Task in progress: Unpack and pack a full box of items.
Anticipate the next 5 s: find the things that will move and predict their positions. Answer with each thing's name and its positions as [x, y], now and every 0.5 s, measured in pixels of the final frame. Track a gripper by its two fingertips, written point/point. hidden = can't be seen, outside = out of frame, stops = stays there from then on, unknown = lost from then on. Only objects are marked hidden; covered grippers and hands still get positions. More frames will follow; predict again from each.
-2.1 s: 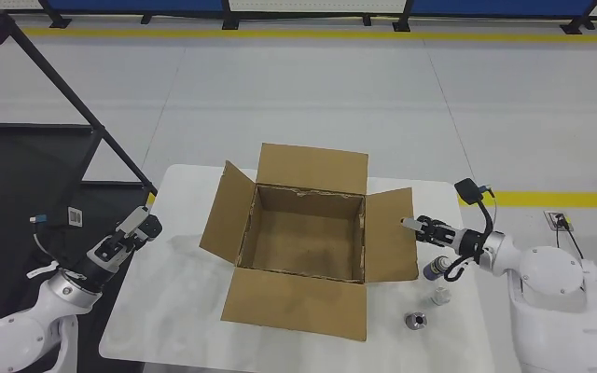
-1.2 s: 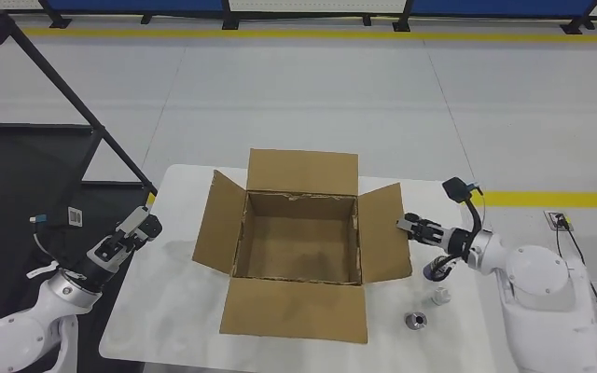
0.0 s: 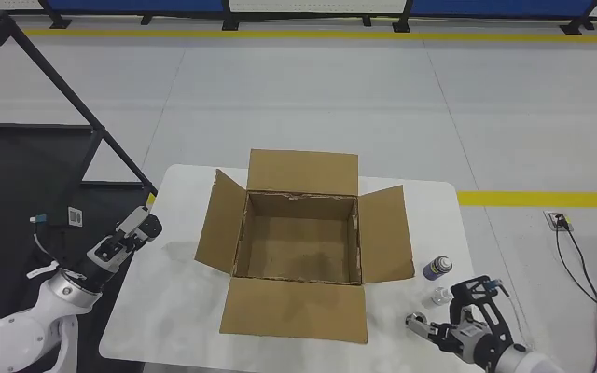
silver metal cylinder: [415, 321] [415, 321] [415, 321] [416, 319] [432, 299] [393, 265] [331, 245] [289, 246] [293, 245] stops
robot's right gripper: [404, 325]/[453, 307] [395, 336]/[441, 325] [391, 327]/[434, 321] [409, 319]/[417, 318] [426, 305]/[435, 303] [408, 249]/[418, 247] [313, 245]/[323, 240] [278, 246]/[286, 242] [285, 247]/[298, 242] [263, 252]/[309, 235] [275, 264]/[330, 241]

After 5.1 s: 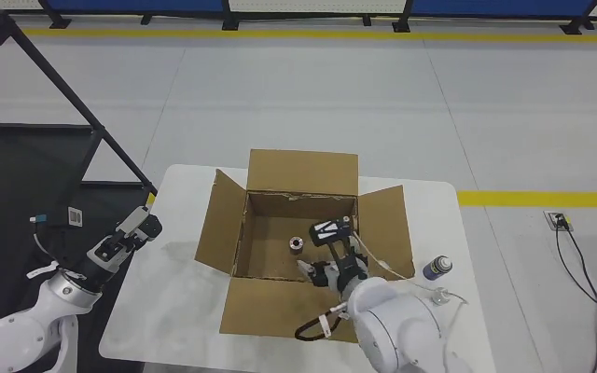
small white bottle: [437, 297] [437, 297] [437, 297] [438, 278] [439, 259] [425, 243] [350, 241] [309, 239] [315, 239] [322, 238] [326, 238]
robot's right gripper: [295, 266]/[352, 243] [417, 283]/[476, 284] [416, 297]/[469, 301] [420, 292]/[456, 297] [446, 276]/[457, 278] [411, 239]/[422, 238] [298, 256]/[309, 251] [307, 230]/[317, 227] [315, 234]/[327, 231] [294, 236]/[343, 222] [377, 232]/[442, 226]

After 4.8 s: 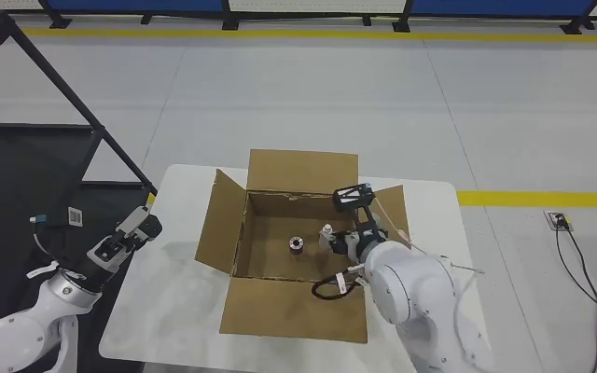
dark blue can: [437, 268] [437, 268] [437, 268] [434, 261] [451, 222] [324, 264] hidden hidden hidden [305, 263] [305, 263]
robot's left gripper: [154, 219]/[143, 209] [154, 219]/[143, 209] [154, 219]/[143, 209] [154, 219]/[143, 209] [154, 219]/[143, 209] [154, 219]/[143, 209] [154, 219]/[143, 209] [154, 219]/[143, 209] [154, 219]/[143, 209] [154, 219]/[143, 209] [183, 230]/[185, 220]
robot's right gripper: [317, 237]/[374, 221] [431, 240]/[490, 247] [417, 264]/[469, 267] [429, 254]/[443, 255] [442, 218]/[459, 217] [312, 257]/[326, 247] [302, 254]/[315, 246] [301, 257]/[313, 250] [295, 261]/[319, 247] [289, 266]/[339, 241] [331, 276]/[367, 252]

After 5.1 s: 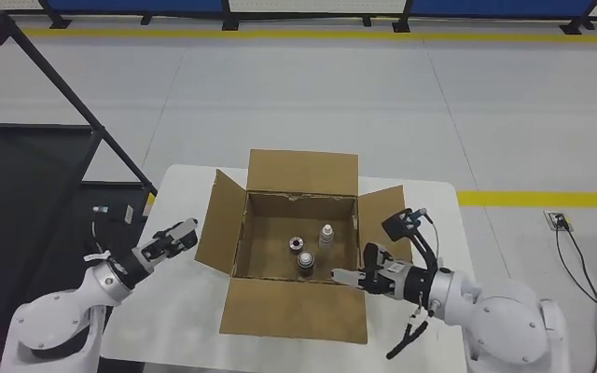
robot's left gripper: [192, 230]/[194, 221] [227, 238]/[239, 233] [245, 236]/[264, 229] [257, 236]/[280, 229] [260, 238]/[287, 233] [261, 239]/[288, 234] [249, 227]/[267, 224] [199, 268]/[197, 266] [216, 296]/[225, 296] [232, 305]/[243, 311] [234, 296]/[239, 299]
robot's right gripper: [331, 276]/[366, 252] [391, 235]/[409, 233] [385, 224]/[403, 235] [354, 237]/[364, 241] [311, 242]/[335, 241] [301, 238]/[330, 241] [306, 229]/[332, 232] [311, 228]/[335, 228] [351, 179]/[368, 197] [341, 156]/[366, 176] [342, 152]/[357, 173]

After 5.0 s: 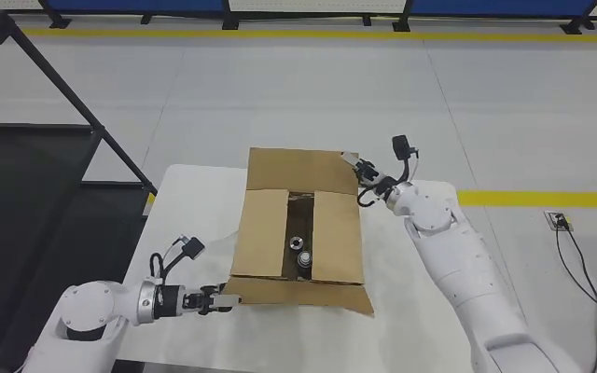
robot's left gripper: [234, 296]/[239, 299] [232, 262]/[233, 255] [237, 239]/[245, 229] [240, 230]/[254, 220] [244, 227]/[262, 217] [247, 223]/[265, 212] [195, 216]/[193, 194] [190, 231]/[185, 207] [195, 252]/[184, 228] [208, 267]/[195, 238] [216, 258]/[202, 224]
robot's right gripper: [342, 152]/[357, 173] [349, 150]/[354, 167] [328, 173]/[344, 190] [314, 182]/[336, 210] [319, 186]/[333, 219] [314, 198]/[330, 226] [315, 204]/[328, 228] [315, 204]/[328, 228] [315, 204]/[328, 228] [311, 207]/[326, 229] [310, 208]/[326, 229]

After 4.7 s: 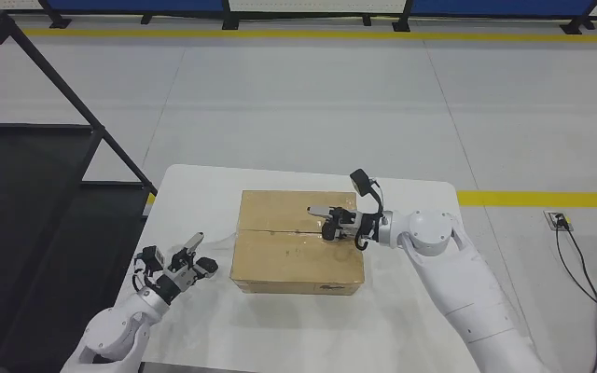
clear tape strip: [197, 248] [197, 246] [183, 228] [172, 222] [168, 215] [175, 214] [195, 214] [215, 210] [224, 203] stops
robot's left gripper: [213, 264]/[200, 233] [216, 247]/[197, 215] [199, 226]/[175, 201] [192, 224]/[171, 202] [189, 218]/[176, 200] [201, 216]/[196, 202] [230, 218]/[242, 208] [248, 221]/[270, 213] [260, 222]/[288, 215] [252, 221]/[277, 212] [252, 220]/[278, 211]
robot's right gripper: [308, 207]/[325, 229] [311, 208]/[327, 230] [315, 210]/[330, 232] [318, 209]/[331, 231] [323, 211]/[334, 233] [327, 213]/[337, 235] [334, 218]/[343, 240] [339, 222]/[346, 244] [341, 223]/[348, 245] [347, 208]/[345, 228] [361, 198]/[342, 222]

